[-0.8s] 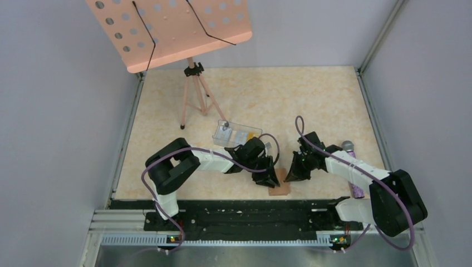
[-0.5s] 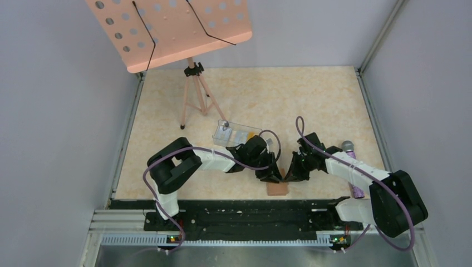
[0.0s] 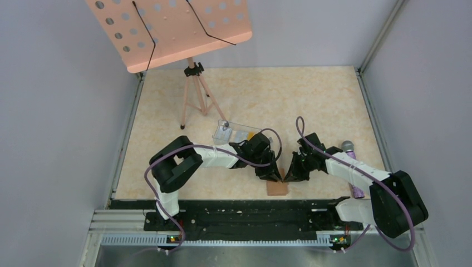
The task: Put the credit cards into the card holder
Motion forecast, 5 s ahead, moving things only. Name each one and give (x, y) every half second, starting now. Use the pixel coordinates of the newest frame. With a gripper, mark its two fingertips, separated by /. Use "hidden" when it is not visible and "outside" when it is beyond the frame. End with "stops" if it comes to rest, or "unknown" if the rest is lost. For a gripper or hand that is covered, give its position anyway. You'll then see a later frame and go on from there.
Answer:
robot's left gripper: (277, 180)/(281, 179) (281, 181)/(281, 181) (281, 176)/(281, 176) (278, 178)/(278, 178) (278, 179)/(278, 179) (278, 179)/(278, 179) (274, 179)/(280, 180) (243, 159)/(256, 156) (211, 163)/(219, 155) (198, 154)/(216, 148) (170, 146)/(190, 142)
robot's right gripper: (284, 180)/(285, 180) (284, 180)/(285, 180) (284, 176)/(284, 176) (283, 178)/(283, 178) (282, 180)/(282, 180) (282, 181)/(282, 181) (283, 177)/(288, 178) (278, 159)/(297, 163) (282, 163)/(300, 168) (289, 154)/(310, 160) (312, 145)/(334, 149)

